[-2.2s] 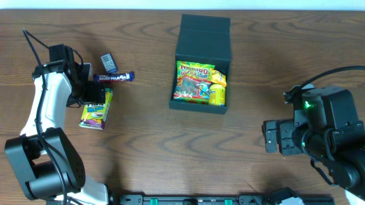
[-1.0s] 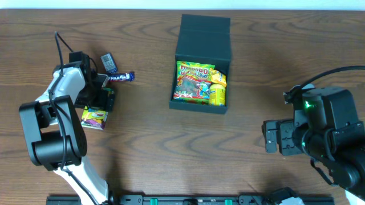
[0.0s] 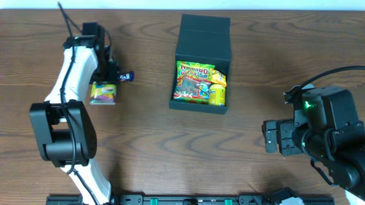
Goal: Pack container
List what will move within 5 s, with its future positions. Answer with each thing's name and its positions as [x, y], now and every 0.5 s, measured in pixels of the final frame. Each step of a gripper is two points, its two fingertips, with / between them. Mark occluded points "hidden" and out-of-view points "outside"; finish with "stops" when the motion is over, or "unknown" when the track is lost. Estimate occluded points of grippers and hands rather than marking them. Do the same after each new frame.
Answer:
green Pretz snack box: [104, 84] [143, 82] [183, 80] [190, 80] [189, 82] [189, 83] [188, 82] [187, 82] stops
left gripper: [117, 79]/[92, 77] [155, 79]/[131, 77] [193, 79]/[171, 76] [201, 75]/[180, 72] [202, 71]/[181, 66] [204, 72]/[186, 67] [209, 87]/[200, 85] [206, 84]/[197, 82] [187, 67]/[175, 67] [140, 52]/[126, 53] [123, 63]/[114, 73]

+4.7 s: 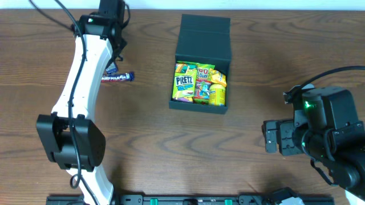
Dairy Milk chocolate bar: [113, 77] [113, 77] [113, 77] [113, 77] [113, 77] [112, 77] [107, 71] [134, 65] hidden [198, 73] [201, 77]
left gripper: [123, 55]/[109, 54] [123, 68]/[116, 85] [124, 70]/[120, 89] [124, 73]/[121, 90] [122, 74]/[119, 88] [120, 74]/[117, 86] [117, 68]/[113, 79] [145, 63]/[140, 73] [182, 70]/[175, 71] [201, 81]/[191, 78] [205, 85]/[196, 82]

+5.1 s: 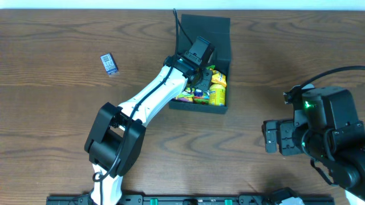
left gripper: [205, 86]/[196, 83] [208, 86]/[196, 83] [211, 87]/[196, 83] [181, 67]/[166, 67] [151, 49]/[137, 52] [130, 53]/[113, 57] [120, 60]/[102, 66] [118, 64]/[102, 70] [117, 64]/[104, 69] [141, 65]/[130, 68] [181, 68]/[171, 68]

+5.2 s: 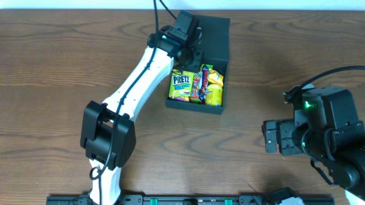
left gripper: [197, 69]/[187, 67] [201, 73]/[189, 71] [204, 77]/[192, 76] [189, 68]/[176, 68] [161, 49]/[148, 52] [134, 36]/[123, 41] [130, 30]/[121, 36] [141, 32]/[133, 38] [156, 37]/[149, 43] [168, 39]/[162, 44] [173, 40]/[168, 44]
right gripper: [263, 125]/[267, 150] [263, 125]/[267, 150] [263, 125]/[267, 150] [263, 125]/[267, 150] [263, 125]/[267, 150] [263, 125]/[267, 150] [259, 112]/[263, 136] [252, 90]/[255, 108] [244, 66]/[246, 77] [239, 53]/[241, 58] [232, 54]/[234, 58]

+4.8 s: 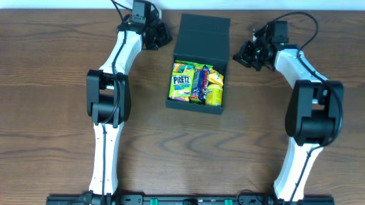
dark green box with hinged lid: [199, 64] [199, 64] [199, 65] [199, 66] [197, 77] [196, 83] stops
left gripper: [172, 39]/[165, 43] [176, 42]/[171, 46] [172, 36]/[168, 40] [168, 30]/[165, 35] [166, 34]/[162, 37] [156, 35]/[153, 38] [142, 35]/[138, 42] [126, 70]/[120, 81] [131, 122]/[124, 136] [146, 142]/[136, 161] [151, 142]/[140, 164]
right gripper: [234, 56]/[236, 60] [229, 51]/[231, 56] [229, 47]/[230, 52] [228, 44]/[230, 47] [217, 42]/[218, 45] [221, 37]/[222, 39] [207, 20]/[208, 23] [212, 55]/[214, 59] [235, 103]/[237, 108] [226, 134]/[234, 146] [220, 138]/[234, 156]

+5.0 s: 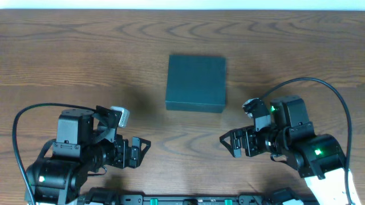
left gripper: [151, 142]/[140, 164] [134, 129]/[129, 155] [124, 128]/[126, 153] stops
right gripper: [220, 138]/[234, 156] [220, 138]/[234, 156] [220, 138]/[234, 156] [220, 138]/[234, 156] [220, 138]/[234, 156] [223, 132]/[235, 152] [230, 138]/[238, 163] [227, 145]/[236, 172] stops

